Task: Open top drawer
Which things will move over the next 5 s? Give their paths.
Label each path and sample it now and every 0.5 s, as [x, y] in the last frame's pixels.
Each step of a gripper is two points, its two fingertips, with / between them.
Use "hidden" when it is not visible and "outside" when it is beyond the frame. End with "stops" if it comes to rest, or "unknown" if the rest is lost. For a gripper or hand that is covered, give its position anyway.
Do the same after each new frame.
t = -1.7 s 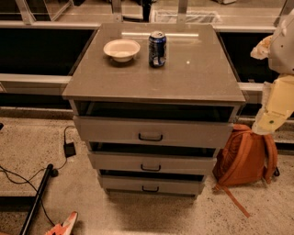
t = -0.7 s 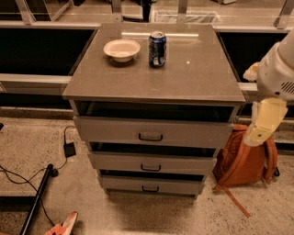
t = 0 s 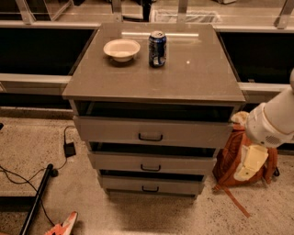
gray drawer with black handle: [153, 125] [153, 125] [153, 125] [153, 125] [153, 125] [153, 125] [153, 127] [153, 129] [153, 132] [153, 135] [153, 139]
robot gripper with yellow fingers: [232, 119]/[237, 178] [230, 119]/[235, 178] [226, 118]/[231, 175] [212, 115]/[216, 167] [205, 116]/[208, 159] [202, 119]/[203, 153] [203, 122]/[204, 151] [205, 126]/[206, 153] [206, 132]/[208, 159] [207, 139]/[211, 168] [209, 146]/[214, 175]

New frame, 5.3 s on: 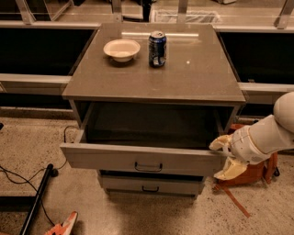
gray drawer with black handle: [153, 140] [153, 140] [153, 140] [153, 140] [153, 140] [152, 141] [152, 144] [152, 147] [152, 149] [151, 153] [151, 156]
robot gripper with yellow fingers: [210, 147]/[215, 176] [205, 137]/[209, 158] [200, 129]/[201, 134] [196, 135]/[197, 140] [192, 141]/[193, 146] [189, 146]/[191, 151] [189, 152]/[192, 157] [188, 155]/[191, 161] [187, 161]/[189, 166] [187, 168]/[190, 174] [189, 169]/[193, 176]

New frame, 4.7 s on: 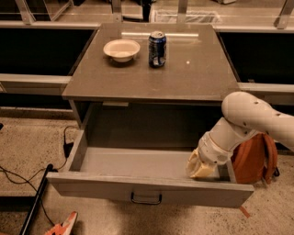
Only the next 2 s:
robot gripper with yellow fingers: [187, 171]/[191, 177] [190, 169]/[194, 175] [193, 167]/[197, 174] [195, 166]/[199, 173] [196, 166]/[200, 173]

